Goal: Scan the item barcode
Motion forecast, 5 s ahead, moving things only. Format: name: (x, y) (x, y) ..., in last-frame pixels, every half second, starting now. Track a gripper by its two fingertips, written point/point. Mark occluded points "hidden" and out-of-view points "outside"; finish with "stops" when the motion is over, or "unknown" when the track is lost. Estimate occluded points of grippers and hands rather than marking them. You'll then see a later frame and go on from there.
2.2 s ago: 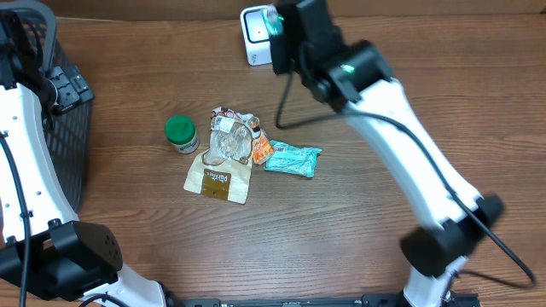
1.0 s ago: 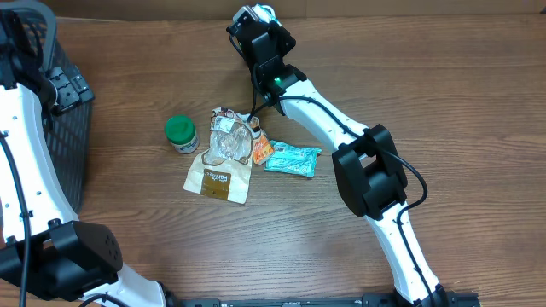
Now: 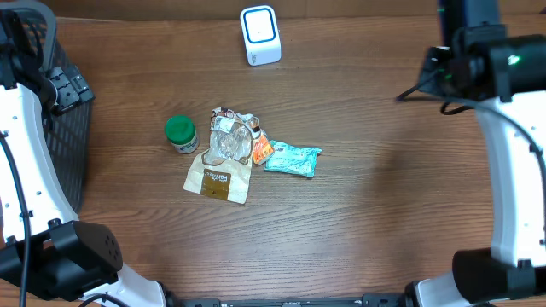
long teal wipes packet: (293, 159) (293, 159) (293, 159) (293, 159) (293, 159) (288, 159) (287, 159) (311, 137) (307, 113) (302, 89) (298, 65)
robot's right gripper: (448, 86)/(448, 86) (454, 141)/(454, 141) (435, 155)/(447, 163) (365, 137)/(384, 146) (315, 156)/(332, 163) (295, 158)/(307, 166) (301, 162)/(302, 163) (327, 140)/(327, 140) (342, 134)/(343, 134) (344, 122)/(345, 122) (313, 63)/(314, 63)

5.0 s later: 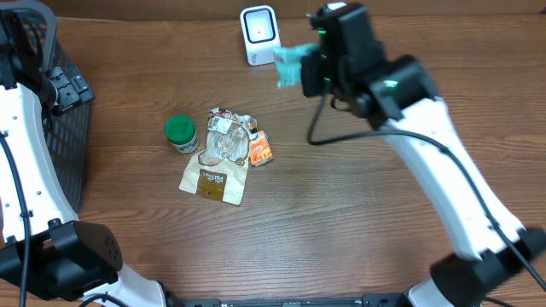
long teal wipes packet: (298, 65) hidden (267, 13) (276, 18) (292, 27) (307, 36) (407, 105) (421, 138) (420, 143) stops
robot's right gripper: (313, 63)/(314, 63) (289, 1)/(289, 1) (276, 8)/(276, 8) (278, 14)/(278, 14) (281, 18)/(281, 18) (334, 42)/(334, 41) (436, 111)/(436, 111) (439, 143)/(447, 150) (415, 122)/(433, 137) (303, 129)/(322, 133) (269, 157)/(283, 159)

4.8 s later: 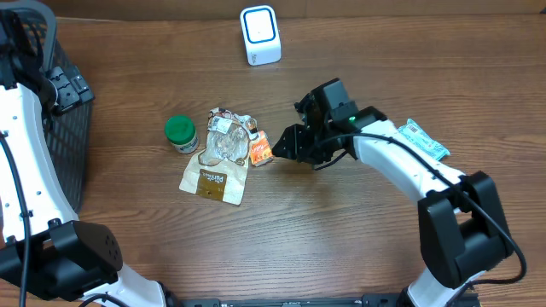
small orange tissue pack: (260, 149) (260, 149) (271, 153) (285, 157) (299, 162) hidden (299, 150) (299, 146) stops
robot's right gripper: (275, 154)/(290, 156) (267, 157)/(280, 160) (267, 154)/(271, 155) (298, 173)/(300, 173) (305, 150)/(314, 148) (294, 182)/(294, 181) (318, 150)/(318, 150) (314, 127)/(330, 130) (298, 142)/(311, 147) (269, 140)/(280, 140) (280, 160)/(292, 161)

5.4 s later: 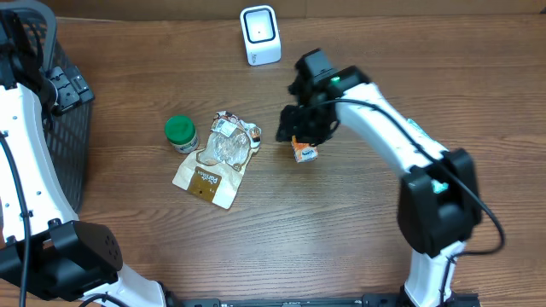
small orange tissue pack: (304, 145) (304, 145) (304, 145) (303, 145) (301, 145) (294, 132) (308, 96) (309, 90) (293, 123) (335, 74) hidden
robot's right gripper: (281, 139)/(298, 140) (320, 135)/(338, 140) (312, 149)/(324, 154) (309, 151)/(321, 157) (308, 155)/(309, 155) (301, 134)/(301, 134) (315, 108)/(315, 108) (315, 105)/(315, 105) (302, 138)/(302, 138) (346, 77)/(346, 77) (297, 3)/(297, 3)

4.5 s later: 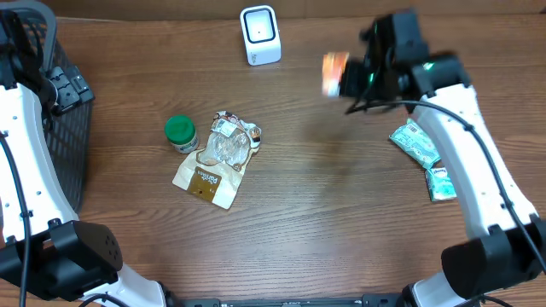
small orange tissue pack: (335, 74) hidden hidden hidden hidden hidden (270, 20) hidden (391, 87) (409, 127) (420, 159)
robot's right gripper: (346, 77)/(346, 77) (297, 3)/(297, 3) (285, 32)/(285, 32) (274, 30)/(274, 30) (270, 30)/(270, 30) (273, 27)/(273, 27) (281, 26)/(281, 26) (305, 17)/(306, 17) (393, 101)/(393, 101) (420, 147)/(421, 147) (413, 151)/(437, 168)

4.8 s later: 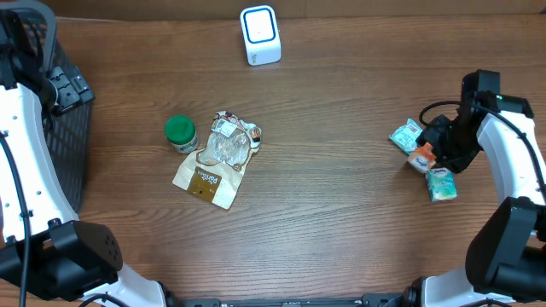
small orange tissue pack: (423, 158) (416, 161) (410, 164) stops
beige and brown snack pouch: (218, 160) (218, 160) (218, 160) (218, 160) (217, 160) (207, 159) (231, 163) (253, 168) (265, 171) (263, 173) (258, 175)
robot's right gripper: (419, 147)/(442, 163) (387, 133)/(410, 147) (307, 121)/(339, 129) (252, 141)/(281, 148) (237, 153)/(258, 161) (227, 156)/(234, 159) (246, 153)/(246, 153) (278, 165)/(278, 165) (276, 143)/(299, 139) (271, 138)/(291, 136) (266, 140)/(282, 142)

